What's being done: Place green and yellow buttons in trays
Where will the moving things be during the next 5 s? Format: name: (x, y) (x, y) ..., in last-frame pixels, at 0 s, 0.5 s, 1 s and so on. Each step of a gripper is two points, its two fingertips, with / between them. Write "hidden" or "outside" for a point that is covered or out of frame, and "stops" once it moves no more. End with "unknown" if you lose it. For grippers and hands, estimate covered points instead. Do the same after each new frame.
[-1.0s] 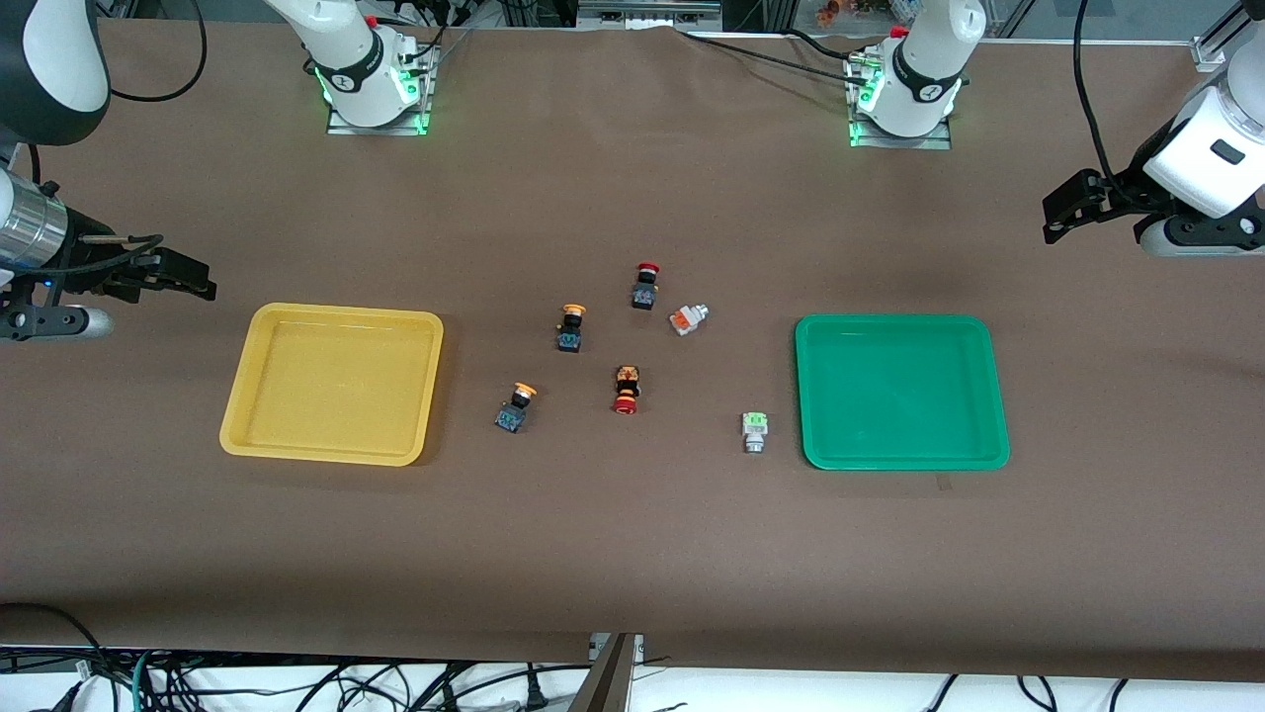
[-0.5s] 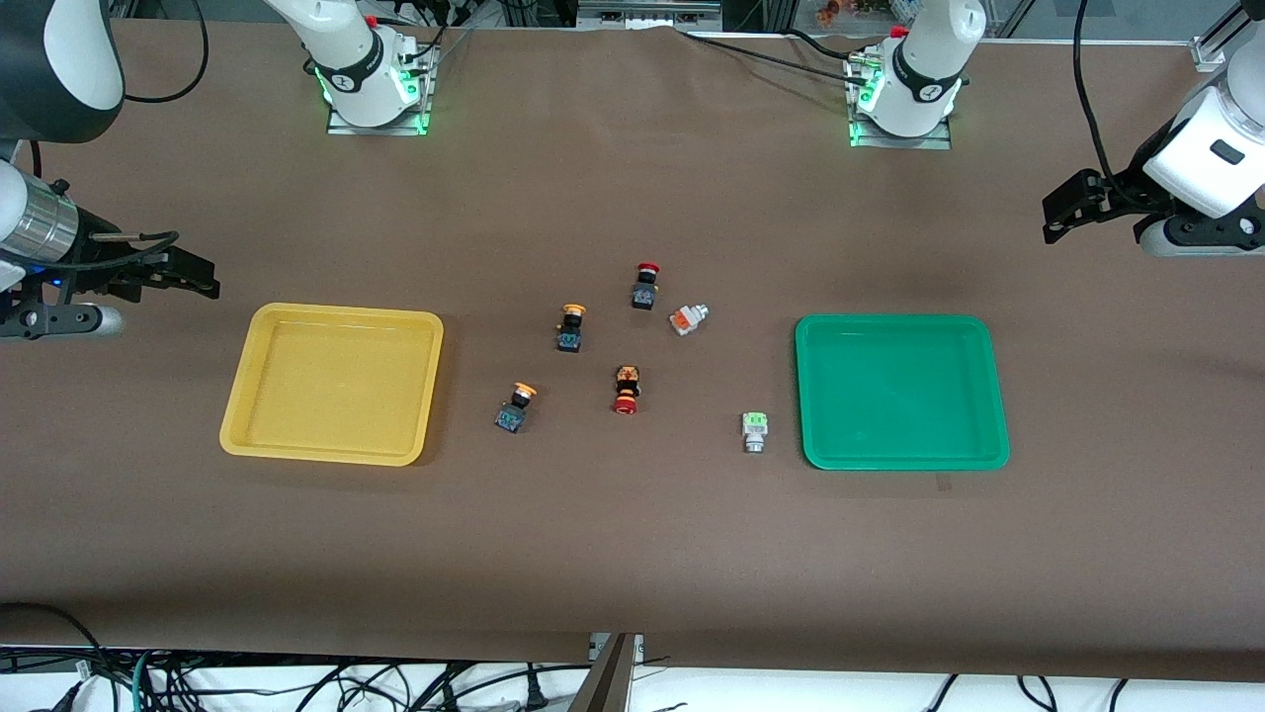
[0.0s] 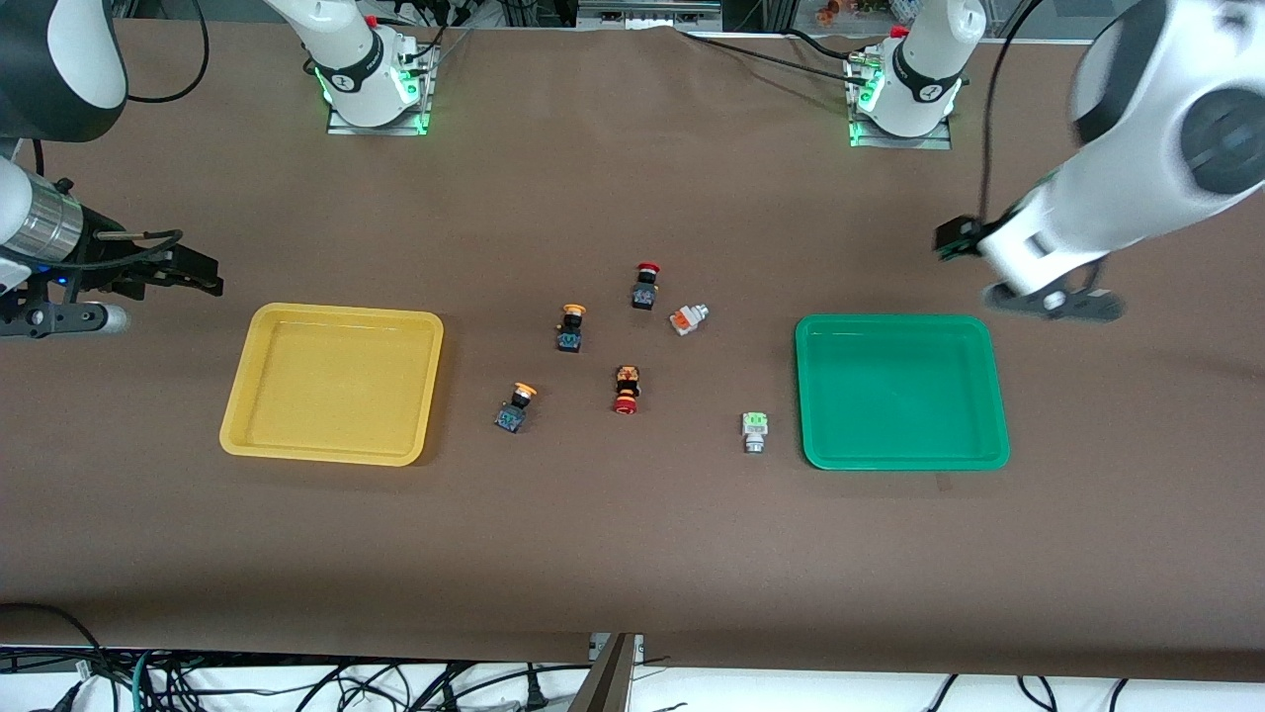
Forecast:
white button with green cap: (755, 431) (755, 431) hidden hidden hidden hidden hidden (885, 392) stops
black button with yellow cap: (516, 407) (516, 407) (516, 407) (516, 407) (517, 407) (496, 400) (446, 383) (398, 370) (376, 364) stops
robot's left gripper: (943, 256)/(1015, 264) (786, 401)/(845, 417) (725, 429)/(777, 438) (732, 426)/(766, 431) (785, 419)/(809, 422) (886, 393)/(910, 397) (814, 376)/(867, 393) (701, 323)/(742, 355) (670, 297)/(707, 331) (679, 305)/(706, 333) (718, 328)/(734, 342)
robot's right gripper: (149, 294)/(220, 290) (317, 339)/(378, 347) (439, 384)/(484, 409) (481, 393)/(520, 423) (502, 398)/(540, 427) (512, 408)/(530, 421) (382, 369)/(407, 380) (346, 363)/(369, 370) (364, 361)/(409, 370) (437, 340)/(490, 353) (523, 328)/(573, 341)

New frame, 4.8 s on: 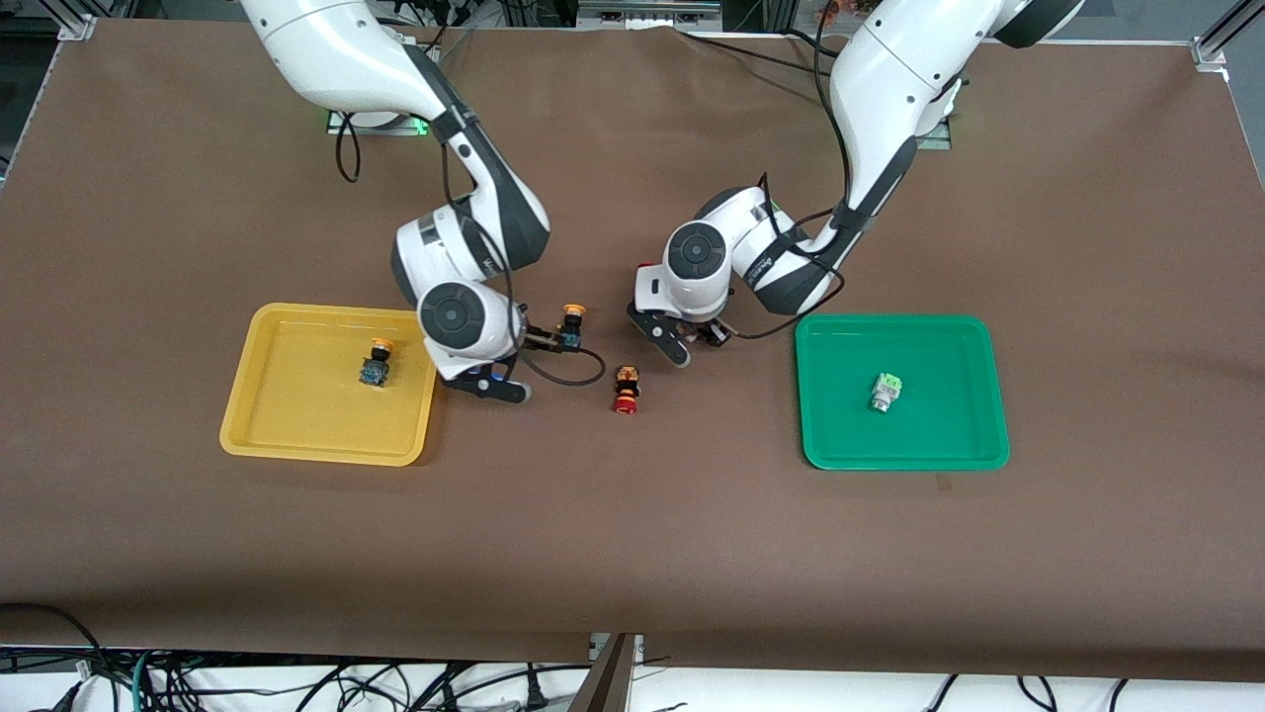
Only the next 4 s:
black button with yellow cap: (569, 328) hidden hidden hidden (404, 395) (372, 398) (395, 398) stops
robot's left gripper: (689, 318)/(703, 333) (816, 345)/(837, 357) (825, 362)/(852, 377) (909, 341)/(975, 364) (1050, 300)/(1132, 301) (1052, 235)/(1128, 232) (1047, 240)/(1122, 237) (1046, 240)/(1122, 237) (1066, 228)/(1145, 224)
robot's right gripper: (497, 330)/(548, 342) (545, 325)/(593, 339) (560, 322)/(592, 331) (537, 347)/(554, 354) (371, 386)/(389, 392) (375, 384)/(393, 390) (388, 382)/(418, 393) (315, 380)/(368, 398) (150, 299)/(213, 321)

